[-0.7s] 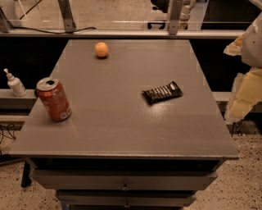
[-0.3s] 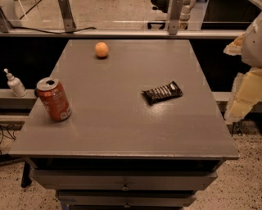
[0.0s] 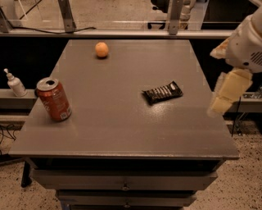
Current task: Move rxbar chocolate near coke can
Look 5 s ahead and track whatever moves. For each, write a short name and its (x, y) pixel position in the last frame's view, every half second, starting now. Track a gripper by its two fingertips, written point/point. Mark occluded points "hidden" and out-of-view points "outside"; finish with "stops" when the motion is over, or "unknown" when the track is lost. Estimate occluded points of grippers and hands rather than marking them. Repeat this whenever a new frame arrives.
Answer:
black rxbar chocolate bar: (163, 93) (163, 93) (163, 93) (163, 93) (163, 93) (162, 92) (165, 93) (167, 94) (162, 94) (153, 92) (133, 88)
robot gripper with yellow fingers: (210, 114)/(211, 55) (187, 105)/(194, 59) (172, 103)/(183, 65) (162, 105)/(175, 74) (156, 107)/(169, 80) (162, 98)/(168, 85) (168, 97)/(171, 89) (170, 97)/(173, 90) (167, 95)/(169, 88) (158, 87)/(160, 81) (137, 78)/(138, 72)

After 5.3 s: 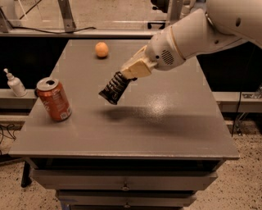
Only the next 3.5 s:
black rxbar chocolate bar: (118, 86) (100, 91) (89, 99) (83, 108) (80, 113) (80, 115) stops
robot gripper with yellow fingers: (122, 74)/(123, 69) (102, 78)/(104, 73) (91, 85)/(93, 80) (84, 95)/(85, 90) (82, 101)/(83, 95) (80, 107)/(84, 95) (88, 106)/(97, 78) (99, 101)/(109, 63)

